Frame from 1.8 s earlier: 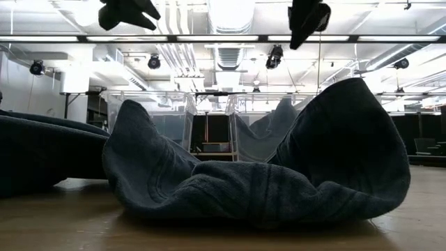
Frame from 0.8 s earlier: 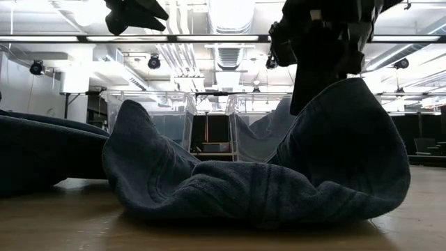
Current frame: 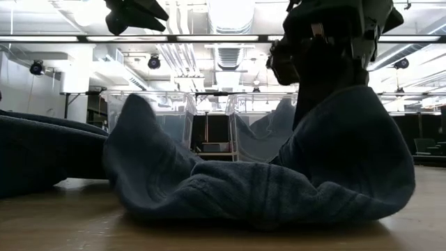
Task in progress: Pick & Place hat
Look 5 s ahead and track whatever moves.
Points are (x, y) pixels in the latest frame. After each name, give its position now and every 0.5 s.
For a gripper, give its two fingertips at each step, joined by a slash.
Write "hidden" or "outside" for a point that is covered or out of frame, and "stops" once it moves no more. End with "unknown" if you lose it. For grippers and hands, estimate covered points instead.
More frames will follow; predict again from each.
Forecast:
blue denim bucket hat: (263, 169) (324, 157) (313, 127) (284, 59) (277, 61) (281, 66) (270, 58) (258, 50) (249, 43) hidden hidden
robot's left gripper: (160, 26)/(164, 17) (161, 27)/(165, 18) (166, 30)/(169, 20) (184, 17)/(186, 2) (201, 31)/(204, 17) (202, 24)/(205, 9) (209, 36)/(213, 23) (212, 26)/(212, 26) (198, 9)/(198, 9) outside outside
robot's right gripper: (298, 133)/(307, 151) (295, 132)/(296, 133) (292, 65)/(292, 66) (277, 11)/(277, 11) (270, 16)/(270, 16) (275, 23)/(275, 23) (265, 17)/(265, 18) (260, 17)/(260, 17) outside/(266, 1) outside outside

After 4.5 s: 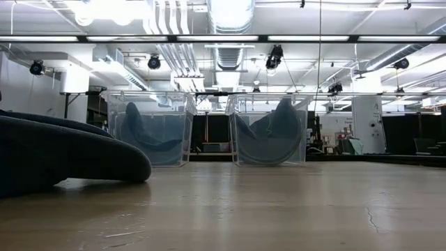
blue denim bucket hat: hidden hidden hidden hidden hidden hidden hidden hidden (165, 41) (161, 61) (154, 95)
robot's left gripper: outside outside outside outside outside outside outside (138, 1)/outside outside outside (130, 0)/outside
robot's right gripper: outside outside outside outside outside outside outside outside (201, 44)/(201, 45) (181, 81)/(181, 82) (185, 90)/(185, 91)

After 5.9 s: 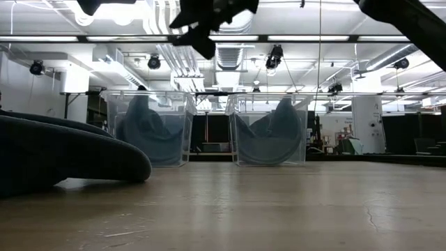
dark blue bucket hat: (56, 153) (56, 153) (56, 153) (56, 153) (56, 153) (56, 153) (56, 153) (61, 147) (82, 109) (124, 44) (160, 8)
robot's left gripper: (130, 2)/outside (133, 7)/outside (132, 9)/outside (134, 16)/(137, 6) (135, 14)/(137, 3) (137, 17)/(140, 6) (138, 19)/(141, 8) (138, 19)/(141, 8) (139, 18)/(142, 7) (143, 9)/outside outside
robot's right gripper: (171, 27)/(173, 42) outside/(158, 1) (121, 28)/(118, 37) (110, 67)/(113, 73) (158, 127)/(148, 129) (146, 130)/(136, 123) (126, 149)/(123, 138) (125, 147)/(125, 146) (145, 88)/(145, 88) (185, 9)/(185, 9) outside

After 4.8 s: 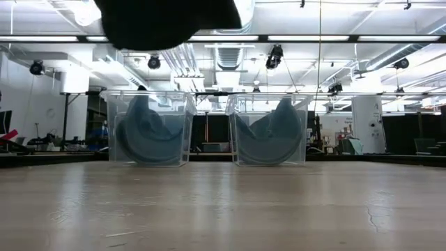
blue denim bucket hat: (148, 127) (148, 127) (148, 127) (148, 127) (148, 127) (148, 127) (148, 127) (148, 127) (148, 127) (148, 127) (155, 135)
dark blue bucket hat: (160, 8) hidden hidden hidden hidden hidden hidden hidden (176, 20) (164, 57) (163, 99)
robot's left gripper: outside outside outside outside outside outside outside outside (143, 17)/(143, 16) (139, 56)/(140, 56) (141, 85)/(141, 84)

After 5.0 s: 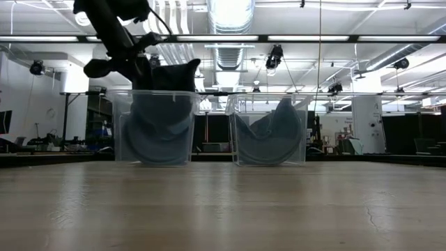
dark blue bucket hat: (163, 99) (160, 103) (156, 107) (153, 112) stops
robot's left gripper: (141, 85)/(141, 84) (132, 106)/(134, 105) (135, 84)/(144, 80) (131, 59)/(140, 51) (117, 37)/(121, 33) (118, 13)/(118, 13) outside (98, 7)/(98, 7) (100, 11)/(100, 11) (107, 31)/(107, 31) (114, 53)/(114, 53)
robot's right gripper: outside outside outside outside outside outside outside outside (341, 27)/(341, 27) (355, 47)/(355, 47) (355, 53)/(355, 53)

